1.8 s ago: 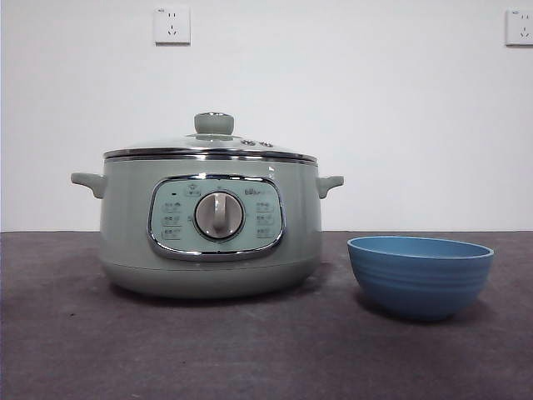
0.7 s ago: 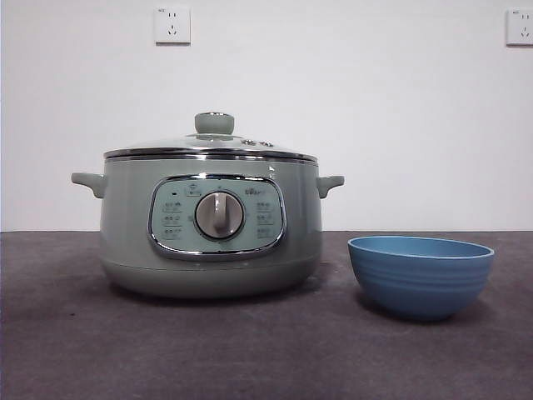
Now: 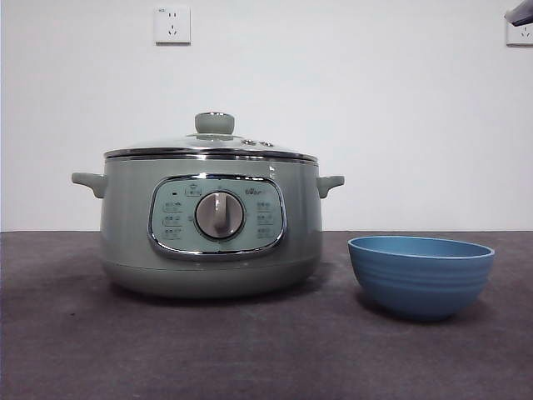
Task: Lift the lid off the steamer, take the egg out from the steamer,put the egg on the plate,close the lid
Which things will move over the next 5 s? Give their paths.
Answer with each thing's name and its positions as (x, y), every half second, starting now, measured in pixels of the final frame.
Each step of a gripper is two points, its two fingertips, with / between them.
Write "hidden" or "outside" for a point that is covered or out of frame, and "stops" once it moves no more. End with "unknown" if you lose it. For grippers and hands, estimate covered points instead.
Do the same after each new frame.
glass lid with green knob: (211, 143) (211, 143) (211, 143) (211, 143) (211, 143) (212, 143) (204, 81) hidden hidden hidden hidden
left gripper: outside outside (163, 51)/(211, 24) (193, 107)/(244, 95) (198, 134)/(248, 131) (202, 133)/(238, 132) (188, 63)/(228, 58) outside outside outside outside
right gripper: (491, 0)/(505, 17) (491, 0)/(505, 17) (491, 0)/(505, 17) (491, 0)/(505, 17) (491, 0)/(505, 17) (491, 0)/(505, 17) (495, 0)/(511, 23) (342, 14)/(388, 59) (219, 118)/(280, 136) (187, 202)/(247, 200) (195, 217)/(237, 217)

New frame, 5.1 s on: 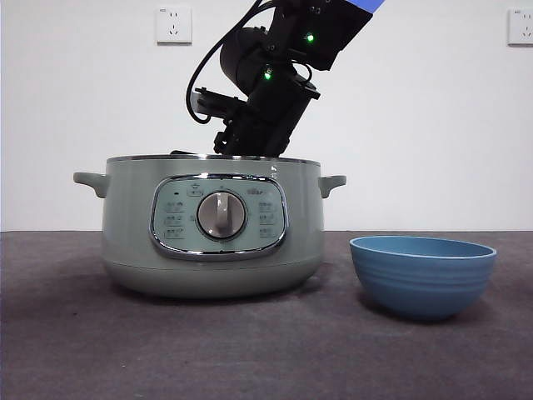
glass lid with green knob: hidden hidden hidden (107, 14) (142, 44) (182, 95) (198, 130) (218, 140) (215, 141) stops
brown egg: hidden (253, 59) (356, 157) (427, 232) hidden hidden hidden hidden hidden hidden hidden
left gripper: outside outside outside outside outside (172, 74)/(215, 76) (188, 111)/(227, 111) (205, 128)/(243, 126) (203, 131)/(241, 129) stops
right gripper: (198, 217)/(233, 218) (225, 65)/(264, 74) (325, 170)/(365, 170) (395, 254)/(436, 249) (401, 287)/(441, 286) (390, 277)/(441, 280) (412, 18)/(458, 39) outside outside outside outside

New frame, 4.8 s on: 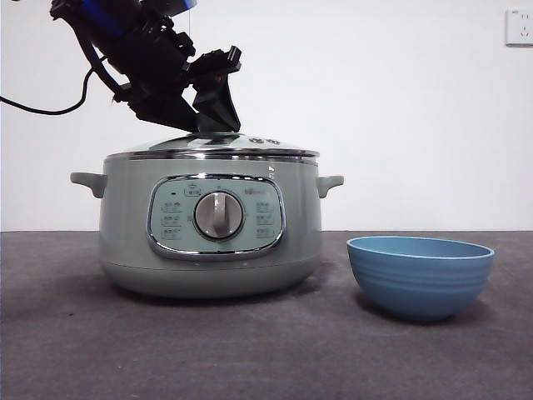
left gripper: (201, 132)/(238, 130) (200, 132)/(238, 130) (197, 132)/(236, 131) (193, 128)/(242, 123) (185, 95)/(241, 81) (175, 34)/(229, 7) outside outside outside outside outside

